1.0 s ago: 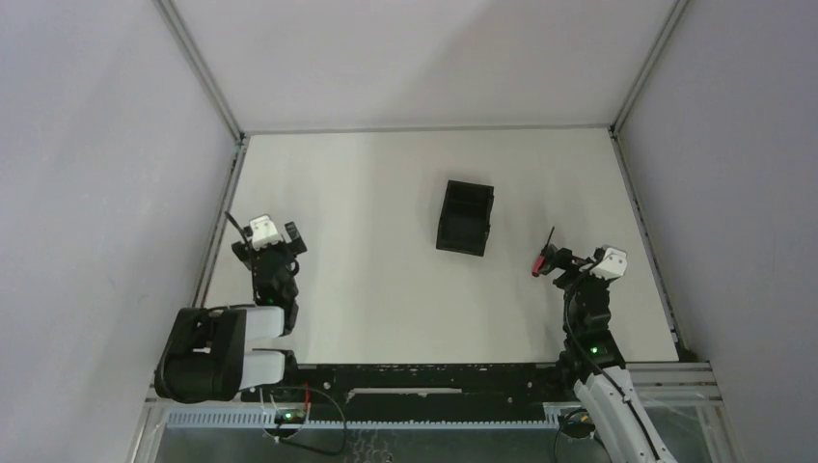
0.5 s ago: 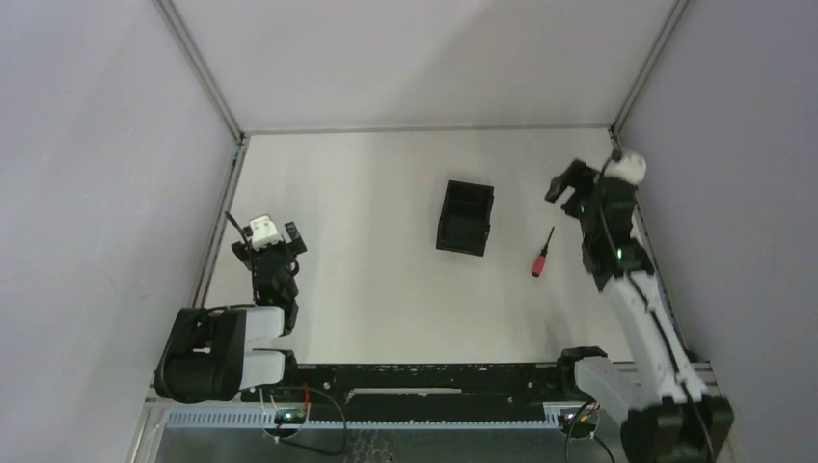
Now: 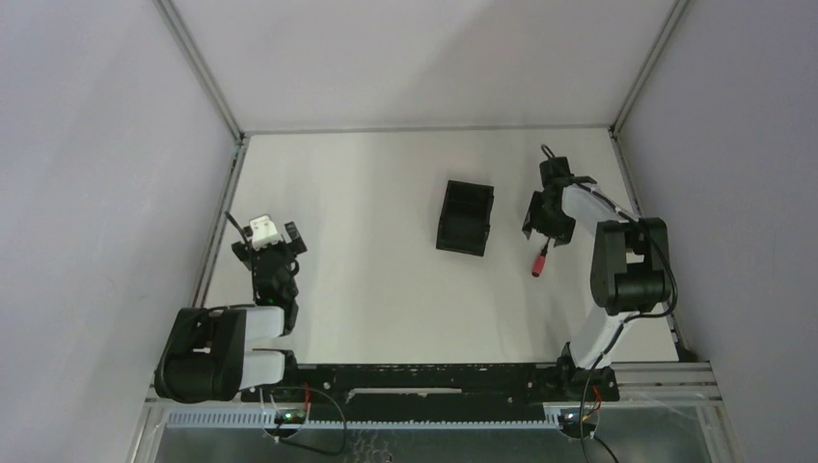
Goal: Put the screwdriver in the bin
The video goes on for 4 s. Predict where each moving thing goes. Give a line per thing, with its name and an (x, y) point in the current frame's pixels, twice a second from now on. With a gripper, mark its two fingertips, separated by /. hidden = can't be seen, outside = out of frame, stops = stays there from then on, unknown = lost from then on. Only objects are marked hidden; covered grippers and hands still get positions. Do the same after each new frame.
red-handled screwdriver: (543, 253) (538, 251) (558, 200) (474, 183) (468, 211) (467, 226) stops
right gripper: (527, 237)/(556, 246) (537, 248)/(542, 249) (556, 195)/(562, 196) (470, 179)/(477, 179) (463, 208)/(469, 207) (455, 213)/(482, 207) (488, 212)/(511, 212) (520, 238)/(540, 245) (537, 261)/(555, 271)

